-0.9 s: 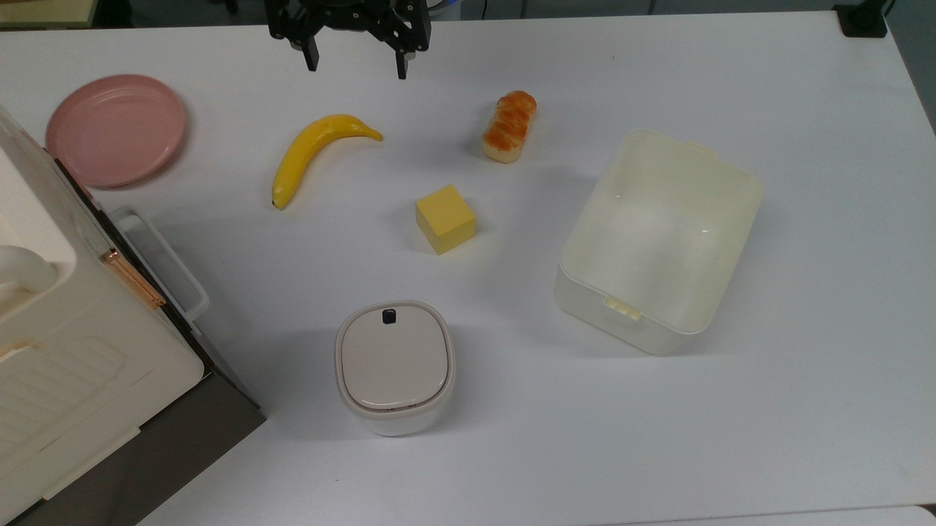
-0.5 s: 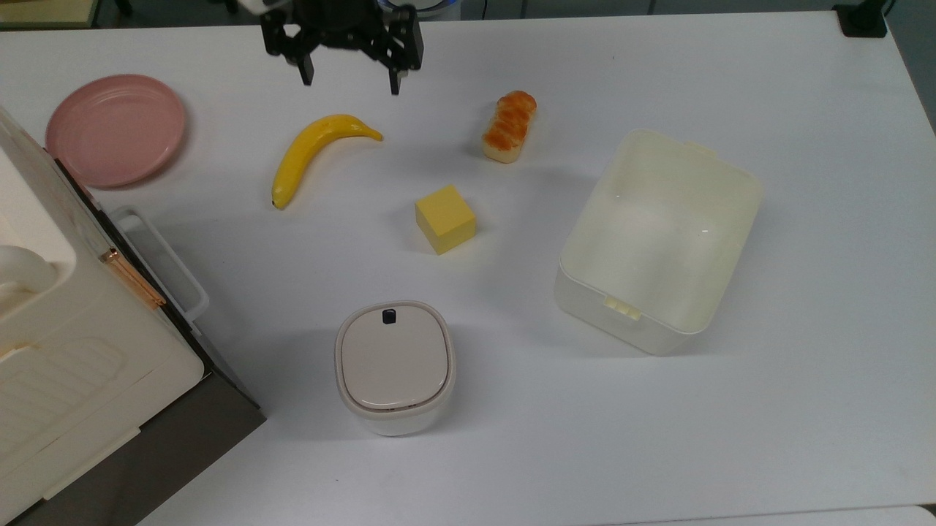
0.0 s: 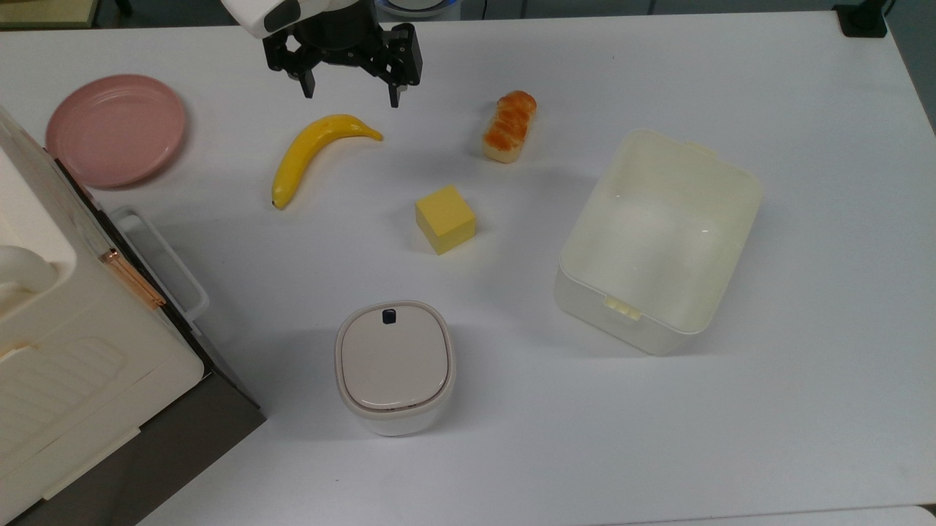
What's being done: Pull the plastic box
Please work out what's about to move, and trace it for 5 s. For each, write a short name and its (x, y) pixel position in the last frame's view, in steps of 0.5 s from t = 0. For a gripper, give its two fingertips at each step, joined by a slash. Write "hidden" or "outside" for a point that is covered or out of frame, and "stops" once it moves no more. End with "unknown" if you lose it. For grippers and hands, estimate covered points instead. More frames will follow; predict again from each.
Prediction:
translucent plastic box: (658, 243) (658, 243) (658, 243) (658, 243) (658, 243) (658, 243) (658, 243) (658, 243) (631, 236) (596, 228) (585, 225)
gripper: (313, 92)/(391, 100) (318, 93)/(395, 101) (313, 82)/(394, 90) (353, 89)/(435, 89) (468, 121)/(531, 83) (576, 178)/(618, 131) (612, 207)/(647, 158) (598, 227)/(630, 180) (566, 237)/(593, 187) (506, 230)/(532, 177) (551, 191)/(595, 146)

